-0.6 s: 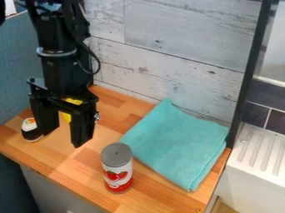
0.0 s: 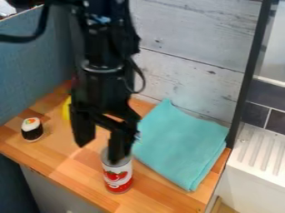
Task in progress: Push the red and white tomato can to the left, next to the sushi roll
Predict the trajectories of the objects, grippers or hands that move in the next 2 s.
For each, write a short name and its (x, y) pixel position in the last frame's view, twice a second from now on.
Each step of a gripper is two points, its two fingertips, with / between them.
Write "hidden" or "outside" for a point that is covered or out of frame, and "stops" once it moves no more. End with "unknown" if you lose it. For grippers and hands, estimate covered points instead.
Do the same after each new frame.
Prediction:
red and white tomato can: (117, 168) (117, 168) (117, 168) (93, 156) (70, 145)
black robot gripper: (86, 144)/(116, 161) (130, 174)/(161, 197) (144, 187)/(175, 211) (114, 176)/(142, 195) (84, 164)/(110, 179)

